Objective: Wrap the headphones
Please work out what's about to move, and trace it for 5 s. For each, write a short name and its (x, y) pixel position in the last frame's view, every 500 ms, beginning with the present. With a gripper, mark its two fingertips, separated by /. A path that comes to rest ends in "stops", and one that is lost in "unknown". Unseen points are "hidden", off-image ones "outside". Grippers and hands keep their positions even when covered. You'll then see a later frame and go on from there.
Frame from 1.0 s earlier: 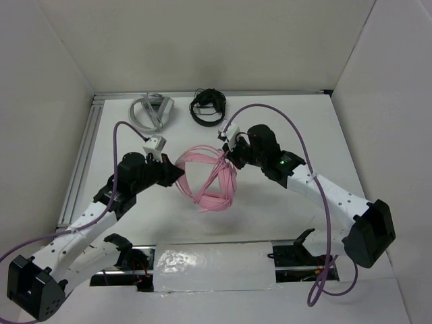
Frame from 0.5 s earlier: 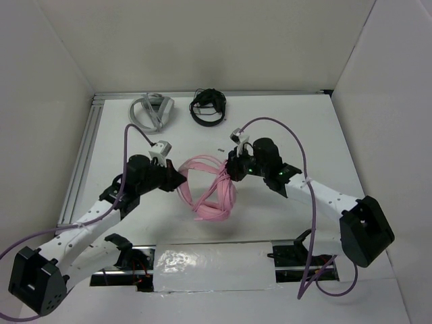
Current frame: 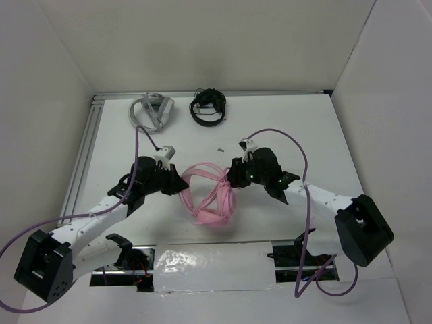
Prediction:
pink headphones with cable: (209, 194) (209, 193) (210, 193) (209, 192) (207, 189) (205, 187) (204, 189) (204, 190) (203, 187) (201, 180) (197, 172)
robot's left gripper: (187, 184)/(187, 184) (188, 184)/(188, 184) (190, 180)/(190, 180) (188, 184)/(188, 184) (185, 183)/(185, 183) (181, 181)/(181, 181) (181, 183)/(181, 183) (181, 184)/(181, 184) (181, 184)/(181, 184) (178, 185)/(178, 185) (174, 170)/(174, 170)
robot's right gripper: (222, 180)/(228, 178) (224, 180)/(232, 177) (228, 184)/(231, 183) (222, 188)/(225, 186) (229, 182)/(244, 180) (237, 162)/(260, 164) (216, 158)/(237, 159) (204, 170)/(222, 169) (213, 152)/(232, 155) (239, 140)/(258, 148) (241, 148)/(261, 156)

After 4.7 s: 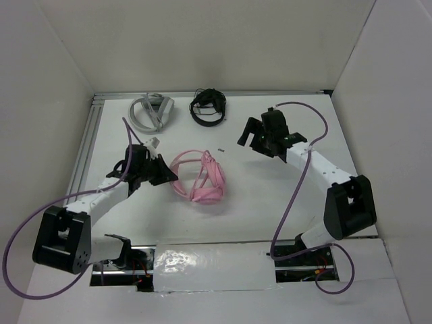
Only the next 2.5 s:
pink headphones with cable: (200, 178) (195, 168) (193, 164) stops
robot's left gripper: (176, 177)/(176, 177) (172, 170)/(172, 170) (168, 173)/(168, 173) (159, 175)/(171, 165) (144, 170)/(160, 156) (140, 177)/(155, 167)
robot's right gripper: (239, 142)/(258, 150) (242, 147)/(262, 155) (244, 148)/(264, 157) (245, 148)/(265, 157) (251, 147)/(271, 156) (278, 148)/(297, 160)

